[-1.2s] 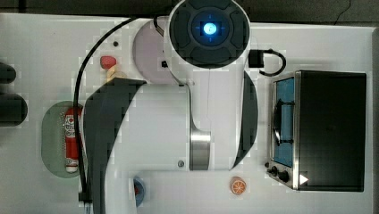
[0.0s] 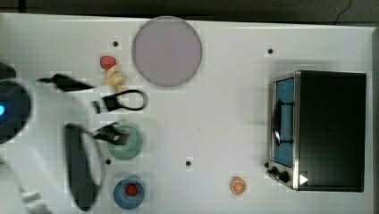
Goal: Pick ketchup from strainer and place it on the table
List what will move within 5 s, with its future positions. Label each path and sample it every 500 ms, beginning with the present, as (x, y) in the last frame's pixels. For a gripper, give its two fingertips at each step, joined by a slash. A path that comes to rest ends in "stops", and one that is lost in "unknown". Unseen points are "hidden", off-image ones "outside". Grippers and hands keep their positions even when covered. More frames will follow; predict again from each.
red ketchup bottle: hidden (75, 138) (75, 138) (76, 138) (78, 138) (77, 139) (70, 147) (68, 147) (103, 120) (152, 96) hidden
gripper: (118, 135)/(84, 121) (58, 145)/(21, 140) (68, 152)/(37, 153) (88, 148)/(62, 147) (88, 140)/(63, 139) (84, 140)/(67, 139) (66, 151)/(48, 147) (62, 153)/(41, 151) (105, 114)/(82, 111) (190, 91)/(168, 88) (233, 106)/(213, 99)

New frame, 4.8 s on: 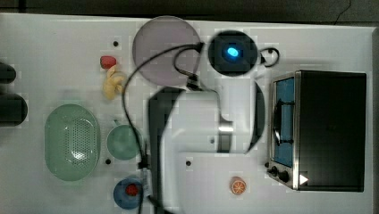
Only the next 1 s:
gripper: (223, 98)/(202, 92) (227, 111)/(209, 105) (208, 121)/(191, 116)

